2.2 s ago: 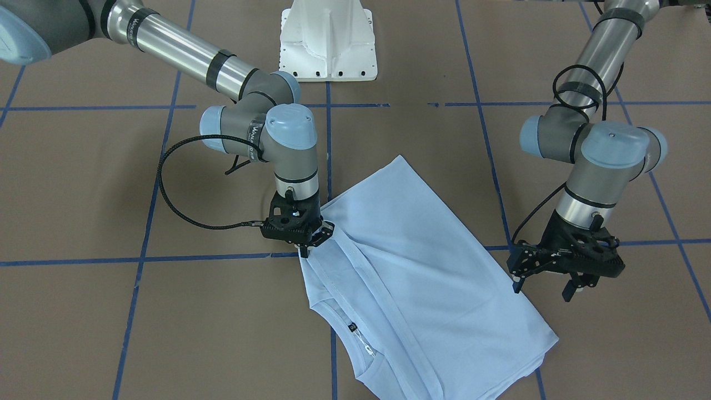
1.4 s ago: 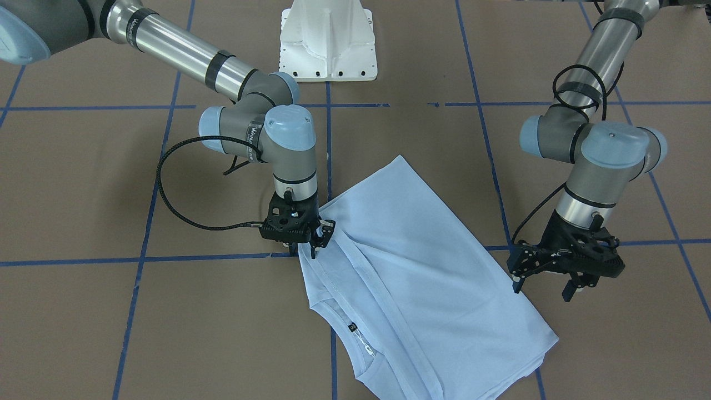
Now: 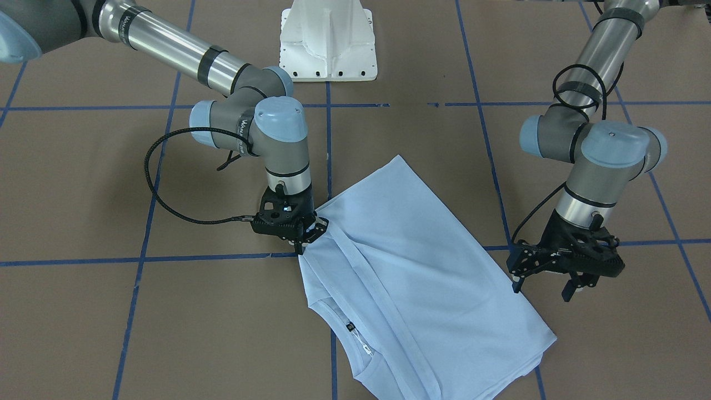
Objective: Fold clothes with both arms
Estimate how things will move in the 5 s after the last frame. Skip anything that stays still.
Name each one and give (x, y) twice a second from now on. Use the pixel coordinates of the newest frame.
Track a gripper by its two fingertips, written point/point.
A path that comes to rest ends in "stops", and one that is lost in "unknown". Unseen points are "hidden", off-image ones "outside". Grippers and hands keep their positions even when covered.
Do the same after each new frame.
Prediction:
light blue T-shirt: (418, 288) (385, 261) (353, 234) (327, 212) stops
robot's right gripper: (302, 252)/(301, 252) (276, 198)/(275, 198) (268, 135)/(268, 135) (272, 120)/(261, 120) (299, 108)/(266, 115) (299, 110)/(273, 117) (294, 112)/(278, 118) (292, 112)/(281, 117) (292, 111)/(285, 114) (290, 111)/(287, 113) (288, 116)/(288, 116)

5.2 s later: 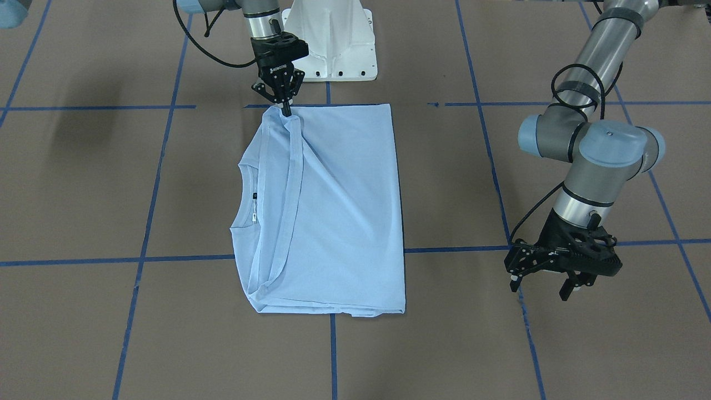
light blue T-shirt: (327, 212) (320, 209) (315, 206) stops
robot's left gripper: (560, 298)/(514, 290) (560, 298)/(514, 290) (560, 299)/(514, 290) (560, 298)/(514, 289) (525, 266)/(483, 256) (458, 169)/(425, 157) (408, 116)/(381, 110) (383, 102)/(363, 101) (379, 103)/(360, 102) stops
robot's right gripper: (288, 116)/(288, 116) (264, 117)/(264, 117) (254, 99)/(254, 99) (271, 96)/(252, 99) (283, 100)/(247, 111) (260, 107)/(228, 116) (255, 112)/(224, 119) stops

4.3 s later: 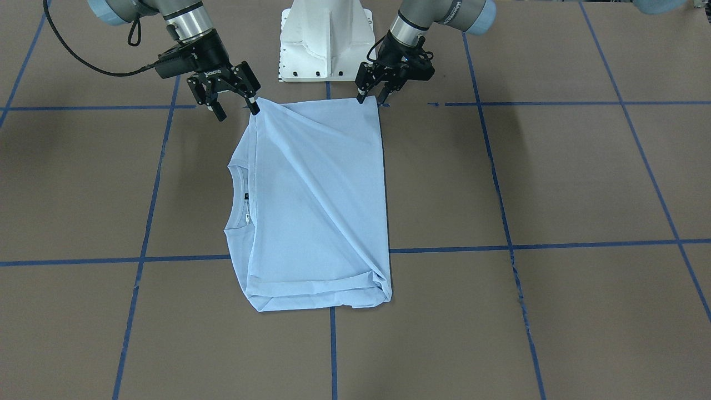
robot's left gripper: (379, 104)/(359, 103) (378, 106)/(358, 105) (377, 105)/(357, 105) (375, 103)/(356, 103) (369, 105)/(356, 105) (362, 106)/(361, 106) stops
robot's right gripper: (256, 115)/(225, 121) (256, 116)/(226, 121) (257, 116)/(226, 122) (256, 117)/(226, 122) (256, 117)/(225, 123) (259, 122)/(231, 124) (264, 128)/(235, 123) (267, 128)/(237, 123) (272, 129)/(246, 126) (270, 132)/(250, 129) (267, 133)/(245, 129)

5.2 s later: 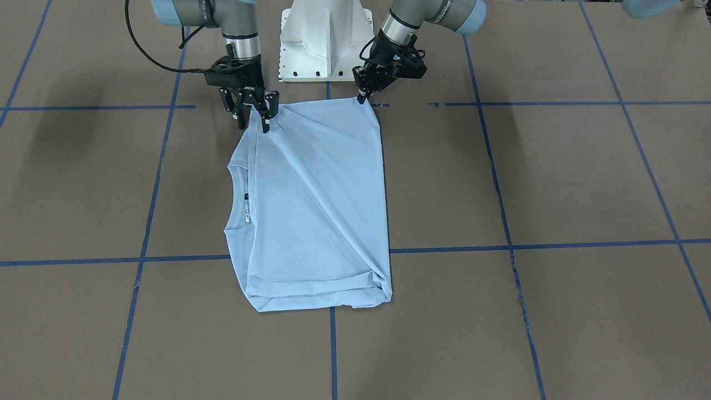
light blue T-shirt: (313, 206) (313, 206) (315, 197) (319, 171) (323, 148) (324, 169) (325, 190) (325, 201) (323, 204) stops
robot's left gripper: (361, 104)/(360, 104) (360, 104)/(359, 104) (358, 99)/(358, 99) (362, 52)/(361, 51) (369, 32)/(368, 31) (370, 81)/(369, 80) (375, 127)/(374, 127) (381, 187)/(380, 187) (386, 230)/(385, 230) (392, 240)/(389, 241) (409, 223)/(380, 221)
robot's right gripper: (267, 133)/(244, 129) (264, 133)/(252, 131) (262, 126)/(261, 126) (261, 94)/(259, 94) (265, 90)/(264, 90) (269, 132)/(268, 132) (268, 180)/(266, 180) (268, 210)/(267, 210) (266, 217)/(264, 217) (261, 224)/(257, 223) (295, 222)/(266, 215)

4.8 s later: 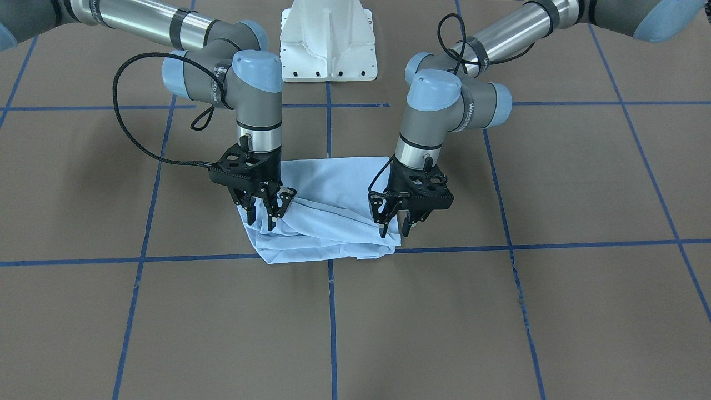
robot's left gripper: (400, 237)/(385, 237) (417, 215)/(378, 211) (418, 213)/(379, 209) stops
robot's right gripper: (270, 228)/(255, 224) (315, 208)/(276, 202) (326, 205)/(287, 200) (326, 207)/(288, 202) (329, 210)/(290, 204) (304, 239)/(263, 234) (299, 283)/(255, 282) (323, 267)/(277, 270) (317, 221)/(274, 222) (313, 211)/(272, 212) (298, 230)/(258, 229)

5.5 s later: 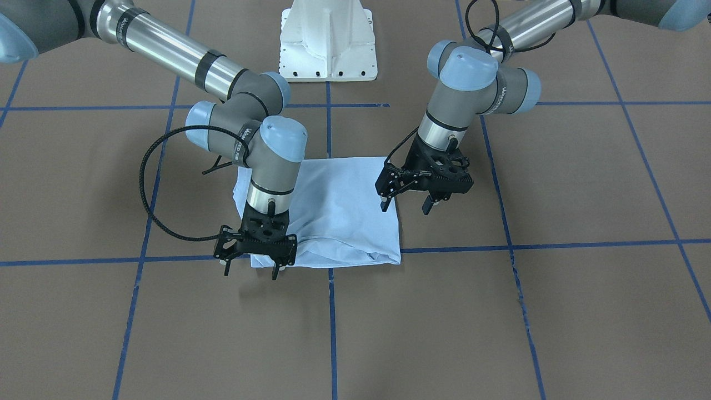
light blue T-shirt: (320, 212) (320, 212) (320, 212) (320, 212) (320, 212) (324, 216) (331, 223) stops
robot's left gripper: (422, 213)/(384, 210) (415, 212)/(378, 212) (394, 227)/(361, 234) (386, 241)/(362, 249) (383, 250)/(367, 255) (378, 257)/(378, 257) (399, 273)/(398, 273) (415, 268)/(389, 273) (446, 251)/(404, 250) stops
robot's right gripper: (273, 278)/(229, 274) (270, 301)/(222, 297) (274, 291)/(226, 288) (269, 287)/(221, 285) (268, 287)/(220, 284) (269, 286)/(221, 284) (269, 286)/(221, 283) (286, 281)/(239, 279) (323, 254)/(280, 251) (312, 259)/(270, 256) (273, 289)/(229, 286)

